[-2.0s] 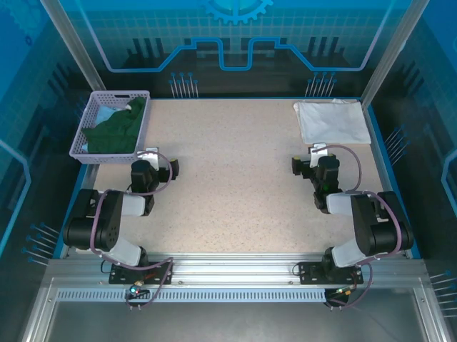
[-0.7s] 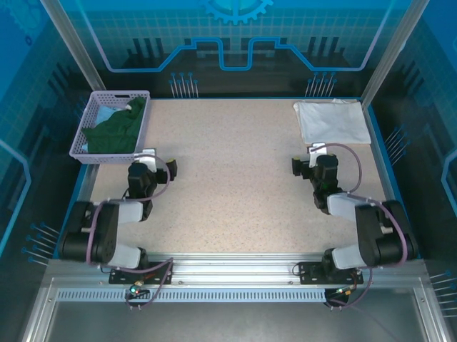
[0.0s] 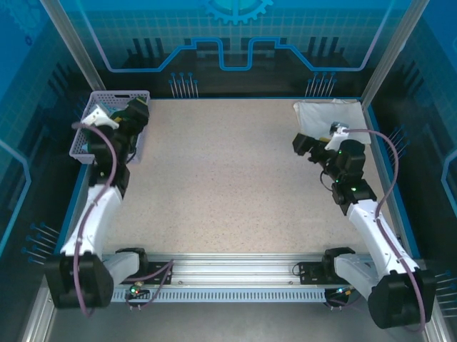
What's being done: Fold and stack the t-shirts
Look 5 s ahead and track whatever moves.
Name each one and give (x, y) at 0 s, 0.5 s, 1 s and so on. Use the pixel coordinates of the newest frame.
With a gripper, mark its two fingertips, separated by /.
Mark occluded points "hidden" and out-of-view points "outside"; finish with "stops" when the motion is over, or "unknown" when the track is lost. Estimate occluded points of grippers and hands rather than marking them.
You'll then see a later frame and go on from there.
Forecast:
dark green t-shirt: (118, 132) (118, 132) (118, 132) (118, 132) (117, 132) (119, 120) (122, 106) (155, 104) (186, 162) stops
robot's left gripper: (124, 116)/(139, 101) (118, 128)/(136, 111) (114, 123)/(131, 109) (125, 135)/(137, 121) (126, 142)/(134, 129) (130, 132)/(130, 131) (117, 78)/(117, 78) (196, 14)/(197, 13) (212, 117)/(235, 114) (179, 191)/(196, 181) (186, 199)/(196, 186)
robot's right gripper: (297, 134)/(318, 139) (242, 173)/(261, 168) (239, 174)/(259, 169) (236, 173)/(255, 167) (235, 175)/(254, 168) (235, 175)/(254, 168) (235, 175)/(254, 168) (241, 170)/(261, 164) (275, 162)/(296, 165) (255, 171)/(274, 172) (226, 177)/(245, 176)

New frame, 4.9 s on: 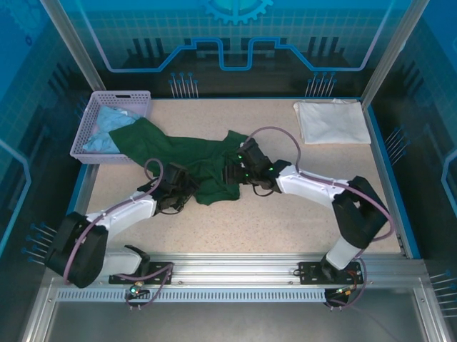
dark green t-shirt: (186, 162) (186, 161) (184, 160) (179, 158) (184, 155) (201, 142) (219, 149) (232, 152) (236, 155) stops
robot's left gripper: (184, 199)/(195, 186) (195, 190)/(195, 189) (186, 161)/(186, 161) (182, 155)/(182, 154) (178, 156)/(179, 156) (143, 108)/(143, 107) (138, 69)/(139, 69) (182, 63)/(195, 53) (178, 127)/(197, 116) (188, 177)/(207, 167) (168, 205)/(186, 193)
robot's right gripper: (227, 174)/(247, 173) (225, 182)/(236, 182) (238, 172)/(238, 172) (241, 164)/(257, 167) (247, 157)/(248, 158) (278, 124)/(278, 124) (320, 124)/(320, 124) (319, 106)/(321, 107) (309, 125)/(326, 136) (282, 180)/(302, 187) (284, 208)/(299, 215)

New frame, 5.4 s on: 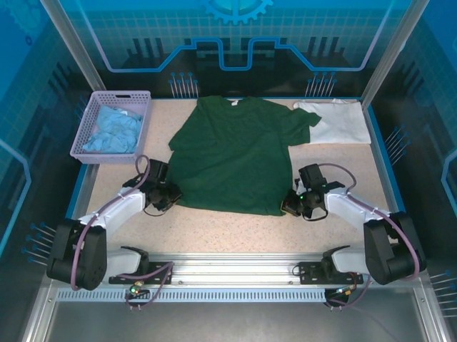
dark green t-shirt: (236, 155) (234, 159) (232, 163) (229, 167) (231, 168) (231, 170) (238, 176) (240, 177) stops
robot's left gripper: (176, 200)/(180, 197) (169, 173)/(179, 166) (216, 154)/(229, 147) (209, 155)/(224, 147) (199, 154)/(212, 146) (211, 135)/(223, 128) (228, 135)/(241, 127) (233, 143)/(243, 137) (238, 144)/(238, 144) (211, 95)/(228, 86) (201, 113)/(214, 105)
robot's right gripper: (283, 209)/(283, 209) (276, 192)/(276, 192) (252, 228)/(258, 232) (262, 150)/(276, 159) (286, 151)/(290, 154) (275, 180)/(284, 186) (280, 200)/(295, 210) (285, 195)/(301, 203) (288, 194)/(303, 202) (290, 192)/(306, 200) (295, 184)/(309, 193)

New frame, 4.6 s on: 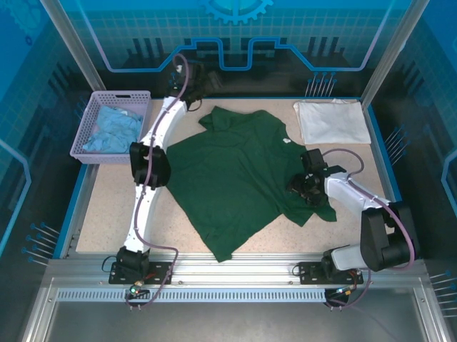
dark green t-shirt: (242, 177) (242, 177) (242, 177) (249, 173) (252, 171) (252, 171) (257, 169) (265, 167) stops
robot's left gripper: (198, 93)/(216, 82) (210, 117)/(223, 109) (212, 153)/(225, 146) (209, 136)/(229, 127) (171, 144)/(187, 131) (172, 153)/(186, 141) (179, 151)/(180, 150) (208, 119)/(214, 117) (188, 140)/(207, 134) (187, 145)/(199, 135) (200, 143)/(207, 134)
robot's right gripper: (292, 189)/(307, 198) (294, 182)/(309, 191) (294, 176)/(307, 185) (304, 170)/(320, 187) (228, 219)/(249, 215) (199, 246)/(218, 235) (214, 239)/(214, 239) (228, 221)/(228, 221) (241, 208)/(251, 216) (241, 210)/(255, 212) (238, 216)/(251, 215)

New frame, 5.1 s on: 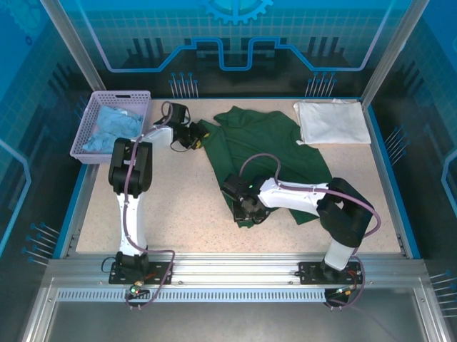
dark green t-shirt: (267, 166) (267, 166) (267, 166) (267, 166) (267, 166) (267, 166) (267, 166) (264, 166) (252, 169) (242, 174) (242, 173)
robot's left gripper: (202, 142)/(207, 136) (203, 139)/(203, 139) (199, 132)/(199, 132) (198, 134)/(199, 134) (198, 134)/(198, 134) (198, 134)/(198, 134) (198, 134)/(198, 134) (197, 129)/(197, 129) (168, 132)/(170, 130) (149, 129)/(162, 119) (196, 155)/(205, 150)
robot's right gripper: (240, 217)/(252, 216) (246, 216)/(246, 216) (240, 216)/(249, 216) (245, 224)/(251, 223) (249, 222)/(249, 222) (246, 224)/(254, 223) (250, 225)/(252, 224) (245, 217)/(245, 217) (197, 235)/(197, 235) (196, 220)/(208, 219) (281, 194)/(292, 201)

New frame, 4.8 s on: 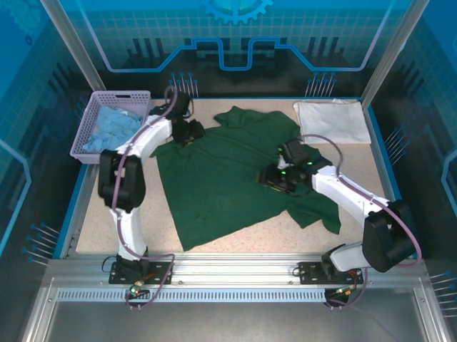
dark green t-shirt: (242, 174) (242, 171) (235, 173) (231, 175) (231, 175) (234, 171) stops
robot's left gripper: (191, 141)/(201, 136) (199, 143)/(208, 138) (186, 135)/(197, 129) (188, 131)/(197, 126) (176, 155)/(183, 151) (156, 161)/(164, 156) (158, 134)/(176, 124) (159, 202)/(173, 191) (154, 217)/(162, 206) (147, 225)/(154, 214) (149, 224)/(155, 216)
robot's right gripper: (260, 181)/(271, 186) (281, 198)/(293, 206) (244, 212)/(258, 220) (254, 150)/(263, 154) (257, 131)/(261, 133) (270, 120)/(277, 127) (266, 110)/(277, 121) (283, 194)/(297, 204) (285, 228)/(299, 236) stops

